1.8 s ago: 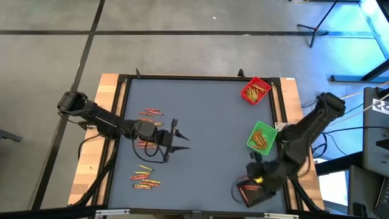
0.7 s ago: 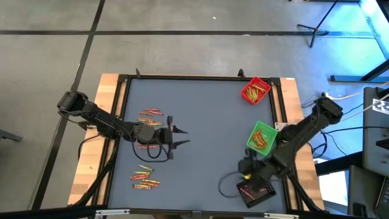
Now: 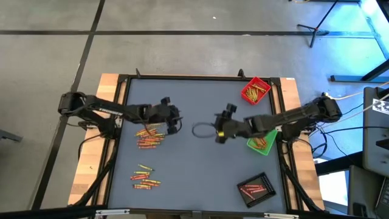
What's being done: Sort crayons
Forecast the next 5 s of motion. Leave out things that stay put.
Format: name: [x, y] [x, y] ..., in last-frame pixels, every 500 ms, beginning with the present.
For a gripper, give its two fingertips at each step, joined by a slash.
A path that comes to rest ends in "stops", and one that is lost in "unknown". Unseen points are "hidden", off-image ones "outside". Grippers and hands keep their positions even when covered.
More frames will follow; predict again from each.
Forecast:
red crayon: hidden [152, 109] [152, 109] [152, 109] [152, 110] [155, 109] [164, 108] [176, 111] [178, 118] [179, 121] [179, 122]
robot's left gripper: [181, 112]/[183, 117] [162, 98]/[164, 103] [156, 104]/[157, 108] [156, 107]/[157, 111] [157, 109]/[157, 109] [158, 106]/[158, 106] [172, 99]/[172, 99] [185, 112]/[185, 112] [185, 118]/[185, 119] [185, 121]/[185, 122] [185, 122]/[185, 123]
robot's right gripper: [211, 123]/[214, 115] [204, 111]/[207, 104] [202, 113]/[205, 105] [202, 113]/[206, 105] [202, 113]/[206, 105] [202, 112]/[205, 105] [196, 119]/[199, 109] [193, 119]/[196, 107] [186, 124]/[187, 111] [180, 124]/[181, 116] [179, 124]/[179, 122]

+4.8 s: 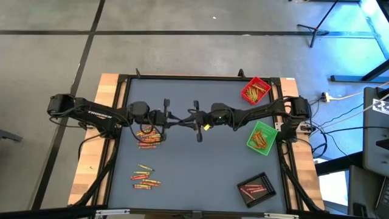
red crayon: [179, 122] hidden hidden hidden hidden hidden [249, 188] stops
robot's left gripper: [185, 122]/[185, 122] [185, 122]/[185, 124] [182, 121]/[181, 127] [182, 124]/[181, 130] [181, 135]/[179, 141] [180, 139]/[178, 146] [179, 141]/[177, 147] [180, 136]/[179, 142] [174, 117]/[176, 123] [159, 108]/[160, 112] [158, 107]/[159, 111]
robot's right gripper: [179, 124]/[179, 123] [180, 125]/[180, 124] [194, 133]/[194, 132] [217, 162]/[217, 161] [239, 187]/[239, 187] [253, 188]/[253, 187] [253, 190]/[255, 185] [231, 180]/[232, 173] [217, 142]/[219, 136] [214, 125]/[216, 120] [212, 122]/[214, 117]

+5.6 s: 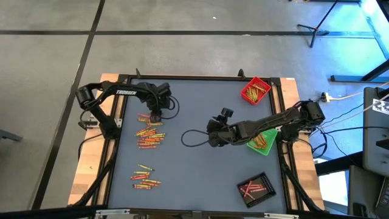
red crayon: [156, 113] [156, 113] [170, 112] [180, 124] [183, 132] [185, 134] [194, 134] [215, 144] hidden [259, 186] [259, 186]
robot's left gripper: [159, 111]/[159, 114] [160, 112]/[160, 112] [177, 111]/[177, 111] [188, 126]/[188, 127] [188, 134]/[188, 134] [190, 134]/[190, 134] [190, 136]/[190, 138] [186, 137]/[184, 143] [186, 135]/[184, 142] stops
robot's right gripper: [210, 122]/[213, 117] [210, 122]/[213, 117] [208, 125]/[210, 119] [201, 128]/[202, 122] [189, 138]/[190, 132] [187, 136]/[187, 129] [188, 135]/[188, 134] [211, 146]/[211, 145] [236, 168]/[236, 167] [257, 187]/[258, 186] [263, 187]/[265, 186]

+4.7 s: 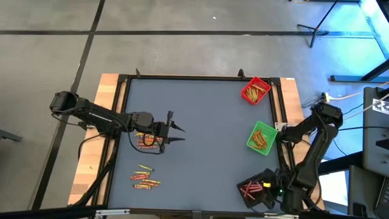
red-orange crayon: hidden hidden hidden hidden hidden hidden [145, 118] [145, 118] [145, 119] hidden [182, 125]
robot's left gripper: [187, 133]/[185, 139] [187, 133]/[185, 139] [188, 124]/[187, 130] [174, 116]/[174, 122] [152, 109]/[153, 114] [147, 112]/[147, 117] [147, 113]/[147, 117] [147, 114]/[147, 118] [147, 116]/[147, 116] [157, 107]/[157, 107] [182, 119]/[182, 119]
robot's right gripper: [261, 191]/[262, 190] [265, 190]/[269, 186] [248, 182]/[250, 176] [225, 134]/[228, 129] [215, 116]/[218, 110] [203, 124]/[204, 118] [203, 127]/[204, 121] [203, 127]/[204, 121] [203, 127]/[204, 121] [213, 127]/[215, 120] [213, 129]/[216, 123]

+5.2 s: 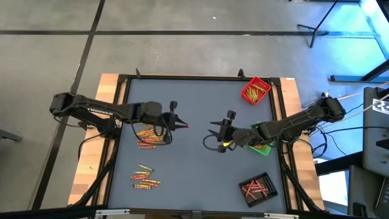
red-orange crayon: [182, 125] [191, 132] [192, 132] [192, 133] hidden hidden hidden hidden hidden [258, 143] [258, 143]
robot's left gripper: [188, 125]/[188, 126] [196, 132]/[196, 132] [196, 135]/[196, 135] [195, 132]/[194, 136] [193, 132]/[192, 136] [193, 132]/[192, 136] [193, 132]/[192, 137] [185, 128]/[185, 133] [158, 116]/[158, 121] [148, 114]/[148, 117] [147, 116]/[148, 120]
robot's right gripper: [208, 130]/[210, 123] [195, 134]/[196, 127] [192, 135]/[192, 133] [197, 131]/[197, 130] [224, 134]/[224, 133] [250, 136]/[251, 135] [254, 139]/[257, 136] [228, 136]/[231, 128] [212, 131]/[215, 123] [209, 131]/[211, 123] [209, 134]/[210, 126]

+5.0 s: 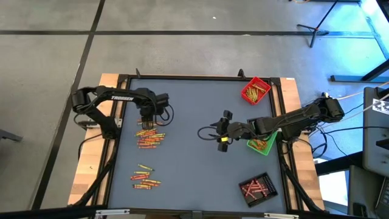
orange crayon: [145, 122] [145, 122] [145, 121] [146, 119] [158, 114] [175, 118] [184, 128] [190, 132] [196, 131] hidden hidden
robot's left gripper: [147, 116]/[148, 120] [148, 117]/[148, 121] [147, 117]/[148, 120] [148, 117]/[148, 118] [159, 108]/[159, 108] [182, 119]/[182, 119] [190, 128]/[190, 128] [194, 132]/[194, 133] [194, 131]/[193, 135] [184, 124]/[184, 130] [184, 121]/[184, 126]
robot's right gripper: [209, 134]/[210, 126] [208, 135]/[210, 127] [208, 136]/[210, 127] [208, 136]/[210, 127] [208, 136]/[210, 127] [202, 133]/[205, 121] [191, 133]/[193, 121] [189, 133]/[189, 129] [192, 130]/[192, 129] [216, 131]/[217, 130] [250, 135]/[250, 135]

